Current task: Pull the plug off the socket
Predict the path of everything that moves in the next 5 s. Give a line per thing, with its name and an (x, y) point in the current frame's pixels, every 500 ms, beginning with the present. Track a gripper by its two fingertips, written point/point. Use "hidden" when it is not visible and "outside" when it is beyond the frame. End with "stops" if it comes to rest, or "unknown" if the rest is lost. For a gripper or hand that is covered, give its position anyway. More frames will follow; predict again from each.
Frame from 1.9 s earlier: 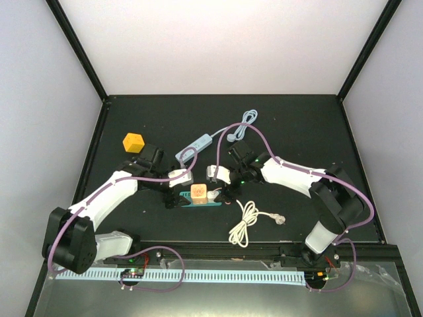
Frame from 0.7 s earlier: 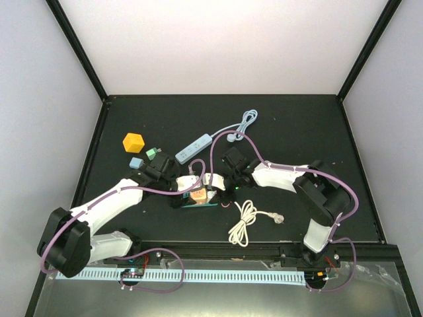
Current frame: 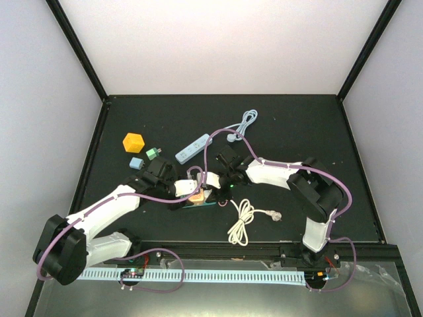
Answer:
peach cube plug adapter: (196, 195) (194, 195) (193, 194) (190, 190) (186, 191) (153, 183) (142, 185) (137, 186) (139, 185) stops
white charger with pink cable: (208, 194) (207, 193) (205, 193) (203, 190) (202, 188) stops
teal power strip with white cord: (196, 199) (194, 200) (192, 199) (191, 197) (190, 193) (190, 192) stops
left gripper: (194, 204)/(192, 189) (192, 203)/(189, 189) (190, 203)/(188, 188) (187, 200)/(184, 186) (183, 200)/(180, 185) (151, 189)/(147, 177) (142, 191)/(138, 178) (138, 191)/(134, 180) (146, 186)/(143, 175) (158, 182)/(156, 172) (187, 190)/(185, 178)
right gripper: (208, 202)/(211, 190) (207, 201)/(209, 189) (204, 201)/(207, 188) (203, 198)/(206, 186) (202, 195)/(205, 184) (202, 195)/(205, 184) (205, 197)/(208, 183) (209, 194)/(213, 182) (224, 183)/(219, 175) (228, 179)/(221, 173) (231, 179)/(223, 172)

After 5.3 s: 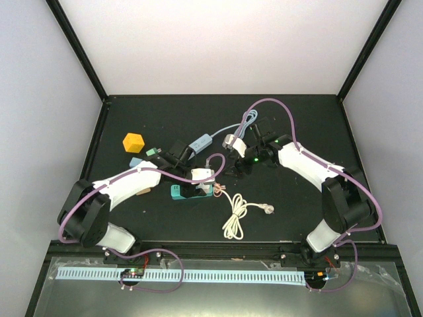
white charger with pink cable: (204, 186) (204, 186) (204, 186) (197, 181) (175, 166) (143, 160) (125, 172) (122, 181) (121, 183) stops
left gripper: (204, 195)/(202, 182) (204, 193)/(202, 182) (204, 192)/(203, 182) (197, 186)/(195, 178) (175, 171)/(170, 163) (142, 165)/(138, 157) (123, 177)/(123, 168) (119, 186)/(121, 177) (118, 188)/(121, 179) (117, 190)/(120, 181) (120, 187)/(124, 175)
right gripper: (232, 178)/(224, 171) (231, 179)/(224, 172) (231, 179)/(223, 172) (231, 179)/(223, 172) (231, 179)/(223, 172) (226, 184)/(219, 177) (223, 188)/(216, 183) (220, 190)/(215, 184) (213, 193)/(210, 183) (206, 195)/(206, 182) (213, 193)/(213, 180)

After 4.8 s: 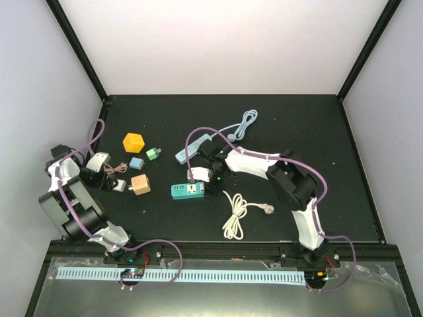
teal power strip with white cord: (192, 190) (210, 182) (228, 173) (240, 167) stops
light blue power strip: (194, 149) (194, 149) (194, 149) (194, 149) (194, 149) (196, 147) (206, 143) (231, 144) (264, 151) (261, 152) (260, 153)
left gripper: (114, 191)/(118, 178) (133, 180)/(138, 169) (152, 169)/(159, 160) (169, 161)/(176, 153) (179, 160)/(186, 151) (185, 158)/(192, 148) (196, 153)/(202, 142) (221, 153)/(225, 140) (252, 157)/(254, 146) (237, 150)/(242, 139) (195, 141)/(205, 132)
right gripper: (207, 195)/(206, 182) (226, 187)/(226, 174) (245, 179)/(245, 166) (259, 171)/(258, 159) (263, 163)/(257, 155) (267, 162)/(259, 155) (272, 167)/(264, 158) (273, 167)/(265, 157) (278, 170)/(270, 160) (271, 177)/(264, 168) (249, 196)/(244, 189)

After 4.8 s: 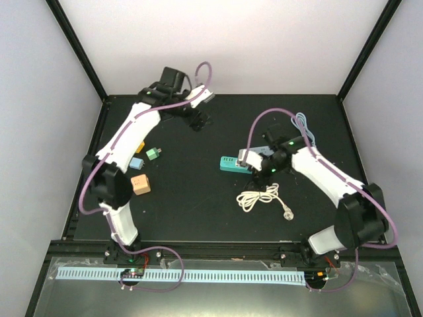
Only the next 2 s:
teal power strip with white cord: (240, 165) (240, 165) (247, 164) (252, 164) (252, 164)
left gripper: (200, 131)/(210, 122) (186, 162)/(196, 153) (166, 159)/(175, 150) (151, 158)/(159, 148) (126, 167)/(134, 151)
right gripper: (250, 192)/(245, 185) (247, 203)/(241, 196) (277, 184)/(272, 177) (296, 172)/(290, 163) (294, 167)/(287, 155)

